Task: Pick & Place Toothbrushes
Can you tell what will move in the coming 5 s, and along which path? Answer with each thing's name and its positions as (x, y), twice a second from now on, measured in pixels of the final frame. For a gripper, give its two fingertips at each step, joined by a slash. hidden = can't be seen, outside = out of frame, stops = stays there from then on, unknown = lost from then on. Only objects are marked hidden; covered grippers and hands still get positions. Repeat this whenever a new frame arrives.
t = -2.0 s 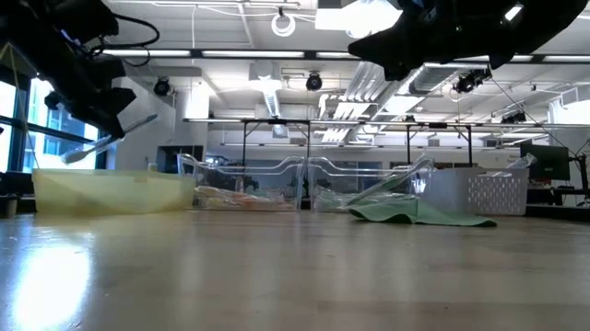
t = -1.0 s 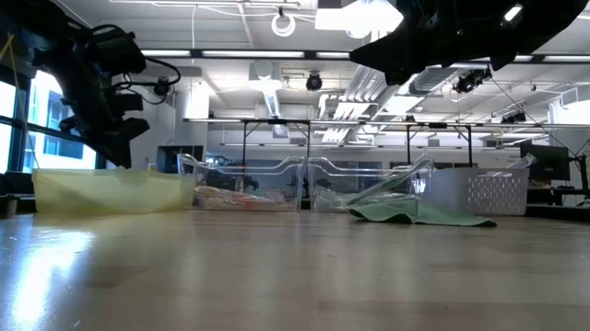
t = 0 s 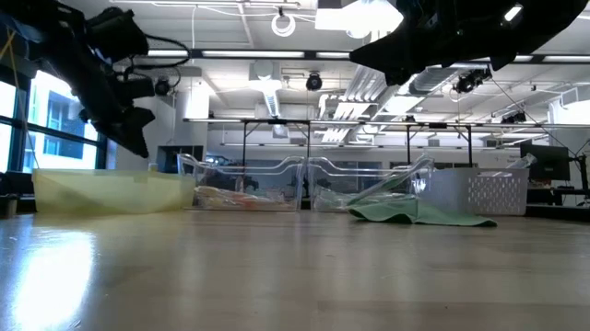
robot's left gripper: (137, 154)/(143, 157) (189, 98)/(190, 102) (197, 7)/(186, 11) outside outside/(155, 4) outside/(156, 1) stops
robot's right gripper: (352, 56)/(352, 56) (351, 59)/(351, 59) (351, 59)/(351, 59) (359, 34)/(359, 34) (383, 20)/(383, 20) (424, 12)/(424, 12) outside outside outside (475, 36)/(475, 36) (464, 76)/(464, 76)

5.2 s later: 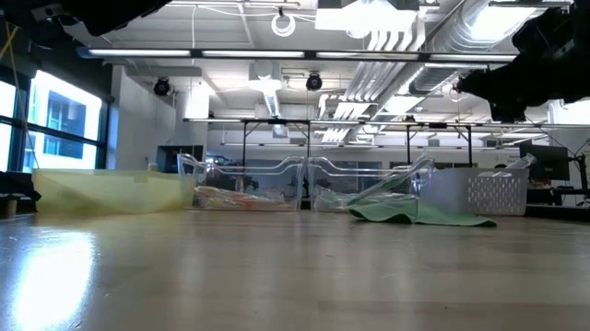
robot's left gripper: outside outside outside outside outside/(87, 2) (116, 53)/(96, 59) (118, 79)/(99, 88) (117, 83)/(97, 93) stops

